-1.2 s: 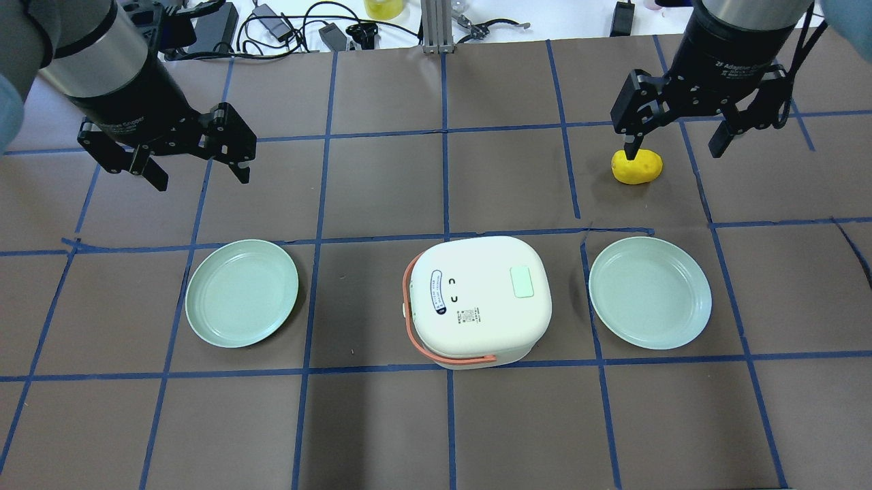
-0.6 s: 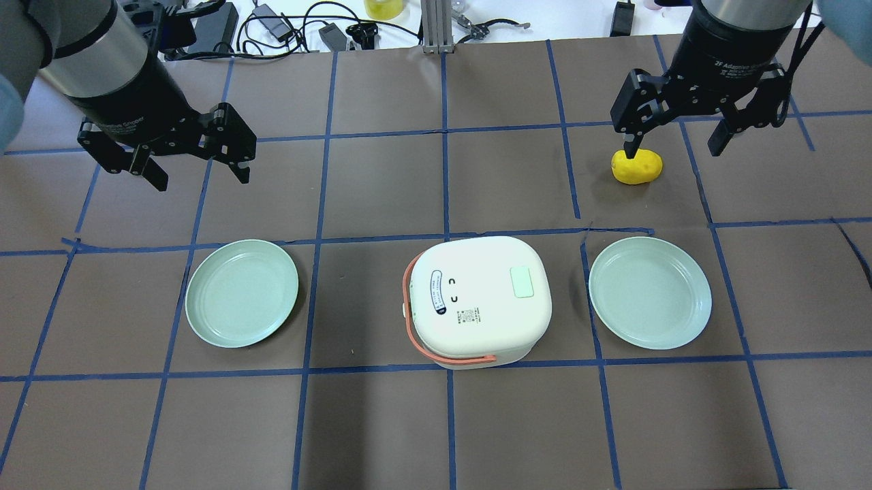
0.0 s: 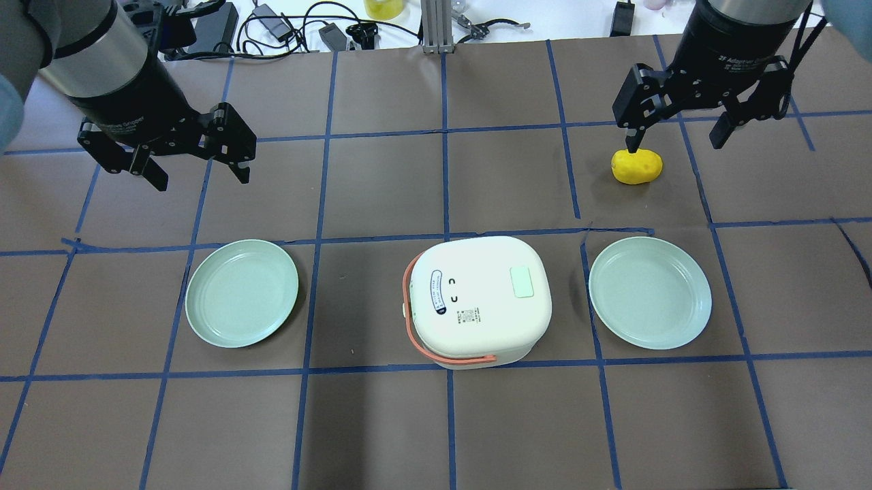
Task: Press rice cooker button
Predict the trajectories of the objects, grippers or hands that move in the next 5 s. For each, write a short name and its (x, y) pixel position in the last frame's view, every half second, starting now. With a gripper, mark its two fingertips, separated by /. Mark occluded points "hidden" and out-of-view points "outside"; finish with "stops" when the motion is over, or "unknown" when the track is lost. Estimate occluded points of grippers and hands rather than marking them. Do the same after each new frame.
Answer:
robot's right gripper: (634, 146)/(712, 142) (633, 145)/(711, 141) (631, 145)/(708, 141) (615, 158)/(662, 155) (597, 192)/(599, 192) (567, 238)/(567, 238) (544, 269)/(544, 269) (533, 282)/(533, 282) (531, 282)/(531, 282) (528, 285)/(528, 285) (528, 289)/(528, 289)

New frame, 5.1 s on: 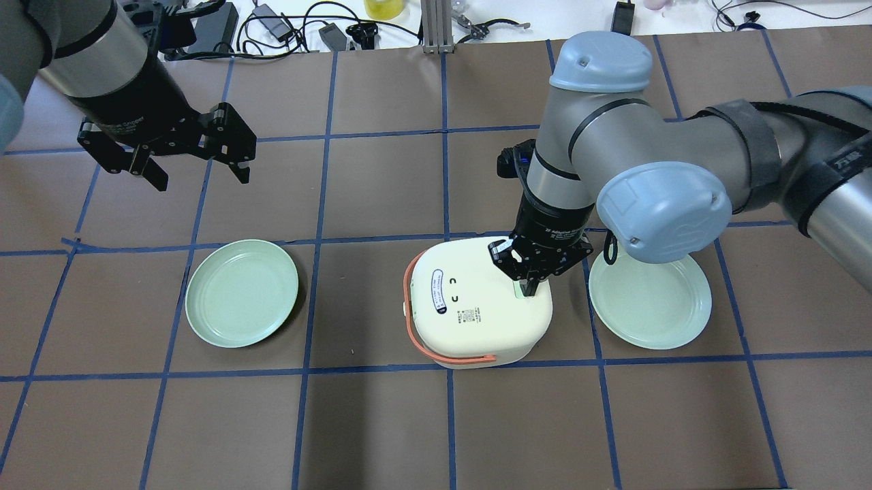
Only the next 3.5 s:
robot's right gripper: (528, 290)/(528, 290) (526, 291)/(526, 291) (519, 257)/(519, 257) (530, 189)/(542, 187) (555, 147)/(622, 138) (631, 119)/(707, 109) (656, 113)/(734, 107) (657, 113)/(735, 109)

